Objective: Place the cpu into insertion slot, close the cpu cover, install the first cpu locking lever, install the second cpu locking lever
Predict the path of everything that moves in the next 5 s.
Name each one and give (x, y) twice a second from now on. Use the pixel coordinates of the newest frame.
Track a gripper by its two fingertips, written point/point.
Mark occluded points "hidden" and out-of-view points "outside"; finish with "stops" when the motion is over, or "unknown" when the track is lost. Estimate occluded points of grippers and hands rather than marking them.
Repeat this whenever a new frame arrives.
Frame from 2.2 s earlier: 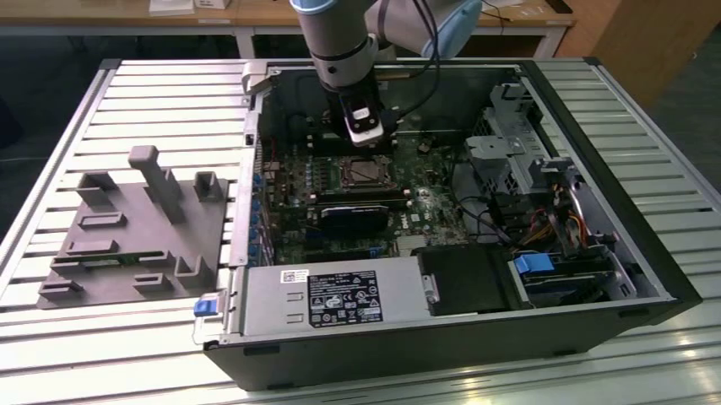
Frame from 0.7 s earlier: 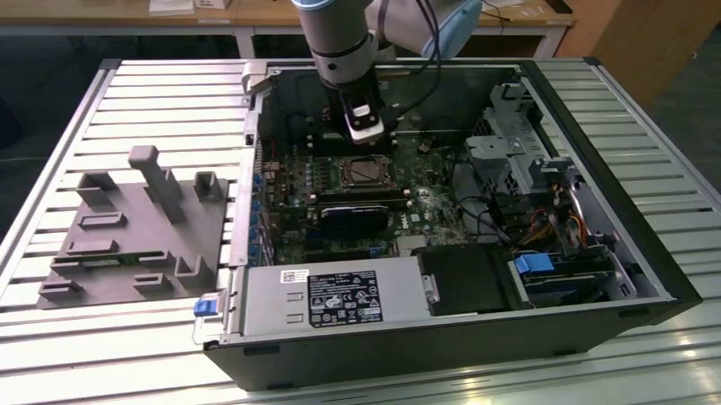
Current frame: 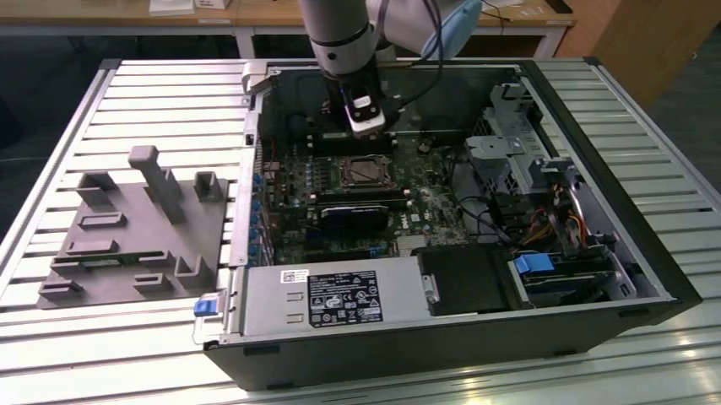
gripper: (369, 151)/(369, 151) (370, 147)/(370, 147) (370, 147)/(370, 147) (369, 147)/(369, 147) (365, 150)/(365, 150) (363, 152)/(362, 152) (362, 155)/(362, 155) (362, 158)/(362, 158) (363, 163)/(363, 163) stops

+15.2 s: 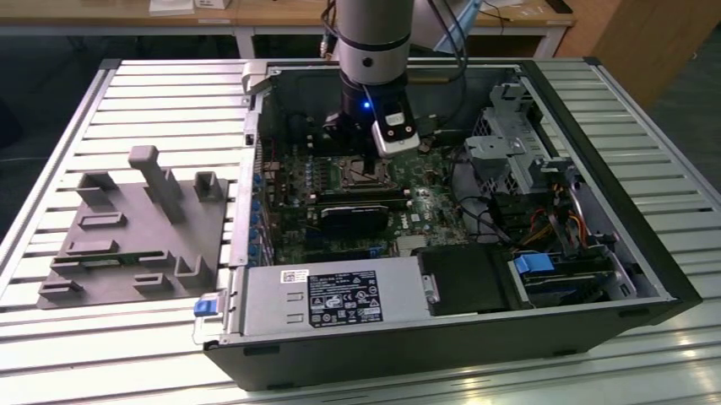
gripper: (371, 176)/(371, 176) (369, 176)/(368, 176) (368, 177)/(368, 177) (366, 179)/(366, 179) (365, 182)/(365, 182) (365, 182)/(365, 182) (363, 182)/(363, 182) (359, 183)/(359, 183) stops

